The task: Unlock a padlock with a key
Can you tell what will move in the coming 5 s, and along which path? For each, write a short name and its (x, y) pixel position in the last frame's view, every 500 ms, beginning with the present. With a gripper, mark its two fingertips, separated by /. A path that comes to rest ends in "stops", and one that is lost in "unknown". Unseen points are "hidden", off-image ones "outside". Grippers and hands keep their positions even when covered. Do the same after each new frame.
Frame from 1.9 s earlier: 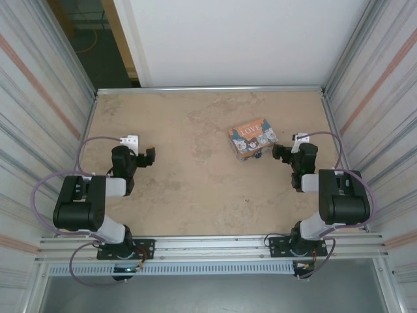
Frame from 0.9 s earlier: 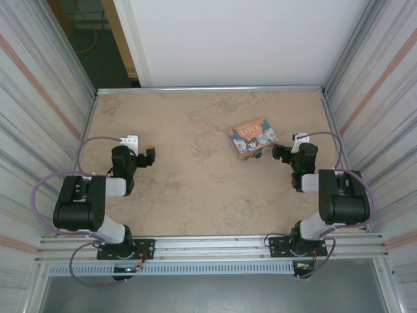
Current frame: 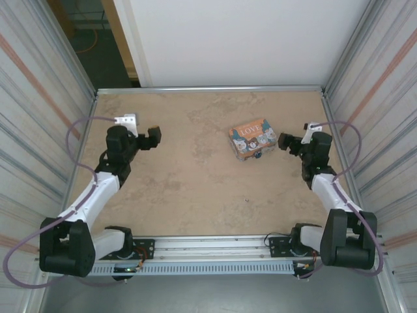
orange LOVE tin box: (253, 139) (253, 139) (252, 139) (250, 140) (249, 140) (231, 145) (222, 148) stops
small blue padlock: (258, 155) (258, 155) (256, 155) (254, 156) (251, 156) (228, 160) (217, 162) stops
robot's left gripper: (134, 128)/(156, 127) (183, 139)/(201, 136) (219, 138)/(235, 135) (235, 143)/(250, 139) (230, 143)/(247, 139) (210, 142)/(227, 136) (204, 139)/(220, 133) (192, 130)/(208, 123) (177, 153)/(194, 148) (170, 165)/(187, 160) (170, 166)/(187, 161)
robot's right gripper: (285, 133)/(307, 138) (279, 128)/(295, 136) (273, 124)/(287, 133) (262, 126)/(275, 133) (254, 132)/(268, 139) (232, 146)/(247, 150) (222, 155)/(238, 157) (235, 156)/(254, 159) (242, 187)/(259, 186) (241, 198)/(253, 196) (243, 200)/(249, 199)

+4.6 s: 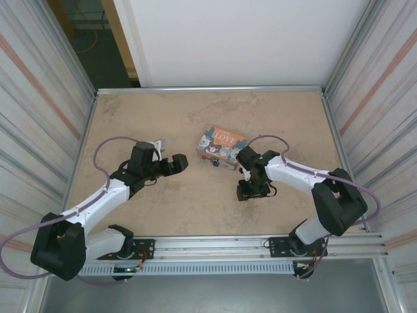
small metal key: hidden hidden hidden hidden (233, 178) (226, 169) (219, 159) (217, 157) (218, 152) (213, 147) (204, 144)
robot's left gripper: (170, 165)/(187, 160) (170, 166)/(187, 161) (170, 167)/(187, 162) (169, 165)/(186, 160) (172, 158)/(188, 154) (196, 142)/(204, 143) (211, 147)/(217, 148) (216, 149)/(219, 149) (218, 148)/(218, 148) (204, 136)/(204, 136) (204, 137)/(204, 137)
robot's right gripper: (242, 198)/(252, 197) (244, 200)/(249, 199) (246, 200)/(247, 200) (244, 198)/(245, 198) (236, 181)/(236, 181) (226, 160)/(226, 160) (220, 157)/(220, 157) (219, 155)/(219, 155) (217, 153)/(220, 153) (223, 139)/(228, 137) (206, 143)/(208, 141)

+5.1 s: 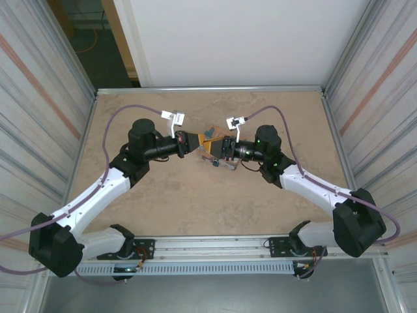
small metal key: (202, 143) (202, 143) (202, 144) (209, 146) (221, 148) (229, 148) stops
robot's left gripper: (204, 137)/(204, 137) (204, 137)/(204, 137) (202, 137)/(203, 137) (198, 135)/(202, 138) (186, 137)/(197, 142) (183, 149)/(196, 152) (192, 158)/(204, 159) (203, 161)/(212, 161) (208, 163)/(216, 162) (212, 161)/(220, 161) (214, 161)/(222, 161)
robot's right gripper: (204, 143)/(206, 142) (203, 143)/(204, 142) (204, 143)/(204, 143) (211, 143)/(211, 143) (225, 147)/(225, 147) (232, 147)/(232, 147) (232, 150)/(232, 150) stops

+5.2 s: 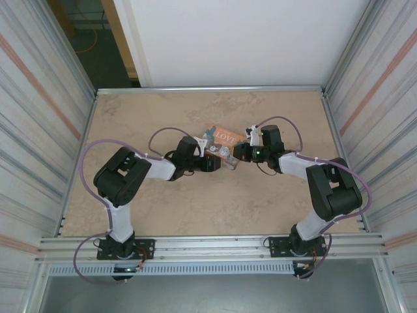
small metal key: (230, 149) (230, 149) (229, 150) (229, 150) (234, 153) (236, 165) (236, 176) (235, 176) (234, 173) (233, 171) (231, 170)
robot's left gripper: (215, 161)/(223, 162) (216, 162)/(223, 162) (216, 161)/(222, 161) (217, 161)/(221, 161) (217, 162)/(220, 162) (221, 165)/(224, 164) (222, 166)/(225, 164) stops
robot's right gripper: (230, 151)/(231, 151) (230, 151)/(230, 151) (229, 152)/(229, 152) (229, 155)/(229, 155) (235, 148)/(235, 148) (237, 166)/(238, 166) (237, 179)/(237, 179) (235, 179)/(236, 179) (234, 178)/(234, 178) (233, 177)/(233, 177) (231, 174)/(231, 173)

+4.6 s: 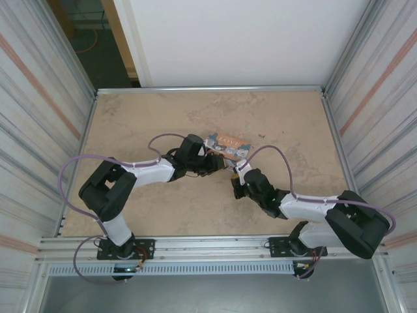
small metal key: (233, 171) (231, 170) (230, 169) (230, 168) (229, 168) (228, 166) (227, 165) (226, 164) stops
robot's right gripper: (232, 176)/(233, 176) (230, 173)/(231, 173) (230, 173)/(230, 173) (230, 172)/(231, 172) (230, 171)/(230, 171) (229, 169)/(229, 169) (228, 169)/(228, 168) (226, 168)/(226, 167) stops

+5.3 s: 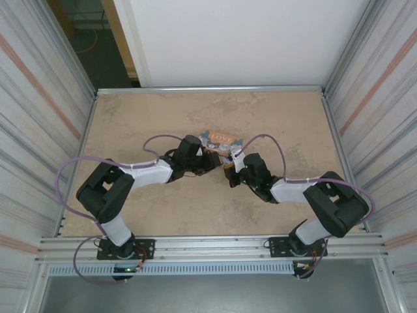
small blue padlock: (220, 160) (220, 159) (219, 159) (219, 161) (218, 163) (218, 165) stops
small metal key: (223, 162) (222, 161) (222, 161) (222, 164) (222, 166) (221, 169) (220, 170) stops
robot's left gripper: (220, 164)/(223, 163) (219, 163)/(222, 162) (220, 163)/(222, 161) (222, 169)/(225, 167) (221, 171)/(226, 167) (202, 171)/(208, 167) (194, 173)/(201, 166) (201, 175)/(206, 168) (209, 171)/(211, 164) (214, 171)/(216, 164) (216, 169)/(218, 164)

